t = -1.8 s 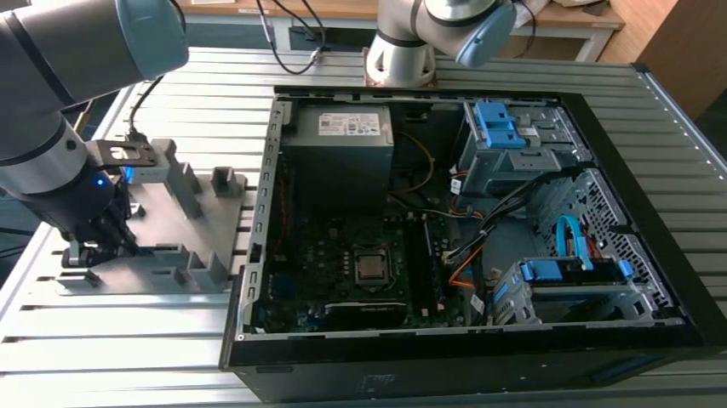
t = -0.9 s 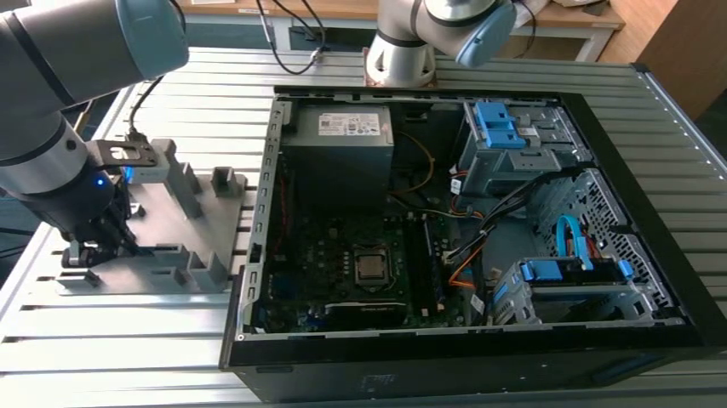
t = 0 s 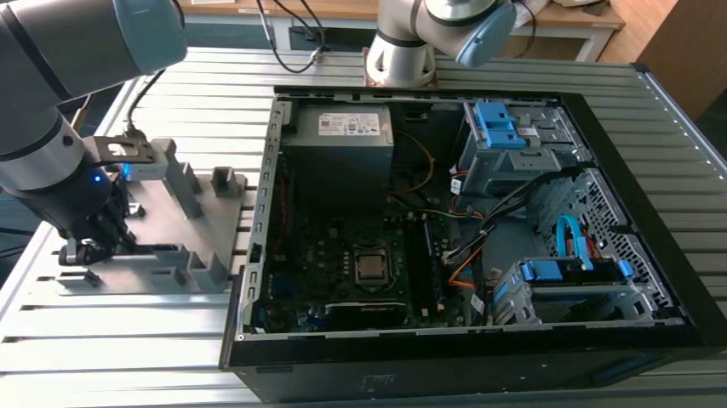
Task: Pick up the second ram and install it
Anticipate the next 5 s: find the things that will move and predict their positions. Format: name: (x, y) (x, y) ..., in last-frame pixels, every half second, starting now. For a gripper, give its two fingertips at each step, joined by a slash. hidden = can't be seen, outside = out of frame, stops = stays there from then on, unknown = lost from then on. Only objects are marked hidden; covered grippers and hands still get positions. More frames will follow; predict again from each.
RAM stick: (124, 253) (123, 251) (122, 250) (122, 249) (121, 248) (120, 246) (119, 245) (118, 243) stops
gripper: (127, 249)/(126, 252) (126, 249)/(125, 251) (125, 248)/(124, 251) (125, 247)/(124, 250) (124, 246)/(123, 249) (123, 245)/(122, 247) (122, 244)/(121, 246) (120, 242)/(120, 245) stops

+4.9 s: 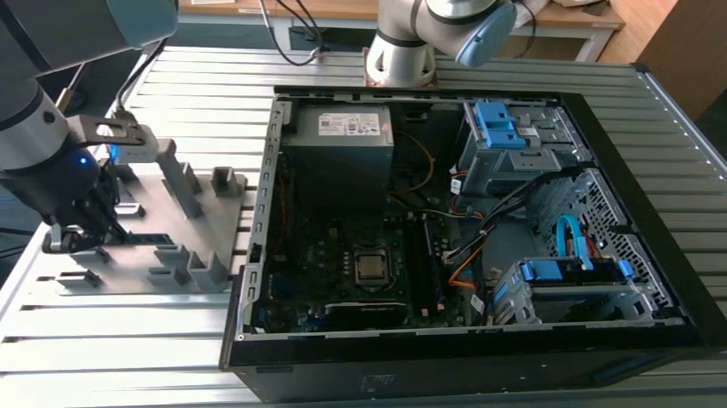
RAM stick: (115, 240) (114, 239) (113, 237) (112, 235) (111, 234) (110, 233) (108, 231) (107, 230) (106, 228) stops
gripper: (117, 239)/(116, 241) (116, 237)/(115, 240) (115, 236)/(114, 238) (114, 234)/(112, 237) (112, 233)/(111, 236) (111, 231)/(110, 234) (110, 230)/(108, 233) (108, 228)/(107, 231) (107, 227)/(106, 229) stops

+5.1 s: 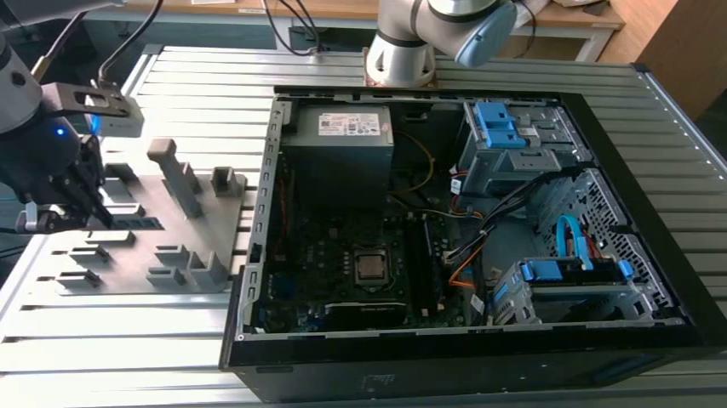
RAM stick: (103, 224) (102, 222) (101, 220) (99, 218) (97, 216) (96, 213) (94, 211) (93, 209) (91, 207) stops
gripper: (103, 223)/(102, 226) (102, 221)/(101, 224) (100, 219)/(99, 222) (98, 217)/(97, 219) (96, 215)/(95, 217) (94, 213)/(93, 215) (92, 210)/(91, 213) (91, 208)/(89, 211) (89, 206)/(87, 209) stops

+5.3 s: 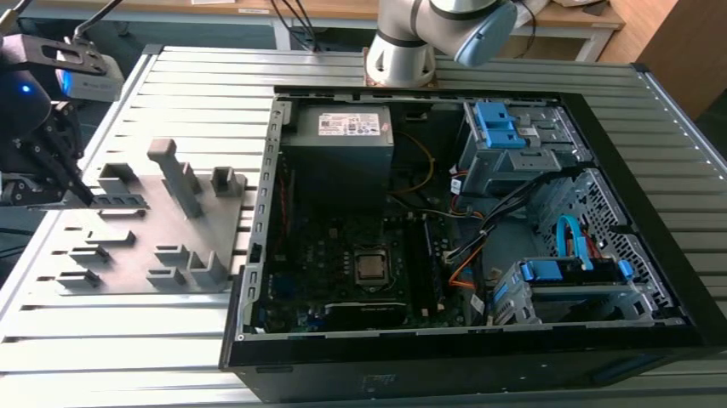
RAM stick: (86, 202) (84, 199) (82, 197) (80, 195) (78, 193) (76, 190) (74, 188) (70, 185) (65, 179) (58, 172) (51, 164)
gripper: (84, 201)/(83, 204) (82, 199)/(81, 201) (80, 196)/(79, 199) (78, 194)/(77, 197) (76, 192)/(75, 195) (75, 190)/(73, 193) (73, 188)/(71, 191) (69, 184)/(68, 187) (64, 178)/(63, 181) (57, 170)/(56, 173) (51, 163)/(49, 166)

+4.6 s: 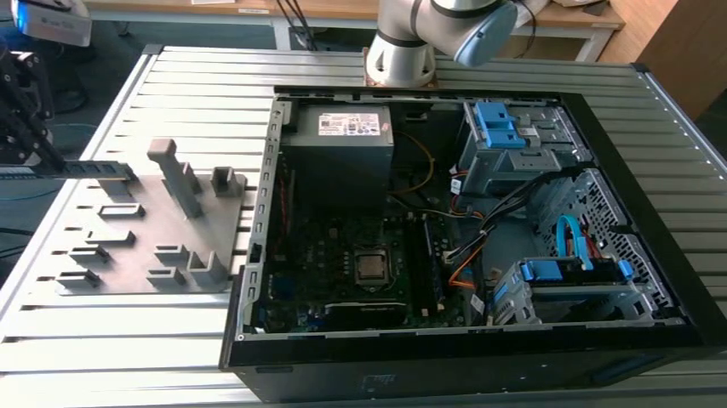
RAM stick: (57, 170) (50, 163) (43, 156) (38, 150) (32, 144) (28, 141) (29, 141) (34, 141) (49, 141) (62, 141) (74, 141)
gripper: (56, 169)/(54, 172) (50, 162)/(48, 165) (44, 155)/(42, 158) (38, 148)/(36, 151) (33, 143)/(31, 146) (30, 139)/(28, 142) (30, 139)/(28, 142) (36, 139)/(34, 142) (52, 140)/(51, 143) (66, 140)/(64, 143) (77, 140)/(76, 143)

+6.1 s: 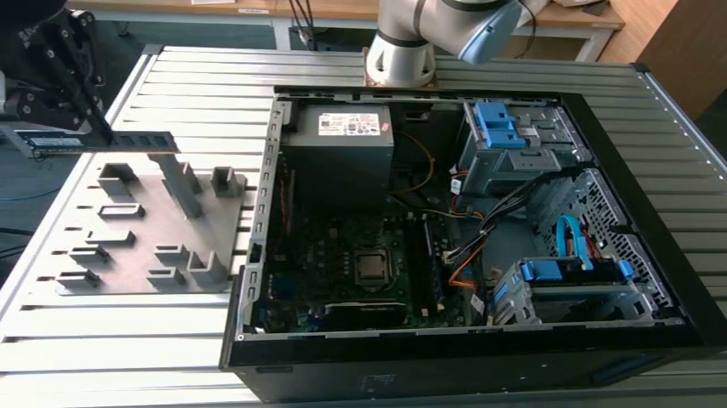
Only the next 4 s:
RAM stick: (99, 142) (117, 142) (129, 142) (137, 142) (147, 142) (157, 142) (167, 143) (178, 143) (186, 143)
gripper: (103, 140)/(101, 143) (124, 141)/(123, 144) (133, 141)/(132, 144) (142, 141)/(141, 144) (151, 141)/(150, 144) (161, 141)/(160, 144) (172, 141)/(171, 144) (181, 141)/(180, 144) (191, 142)/(190, 145)

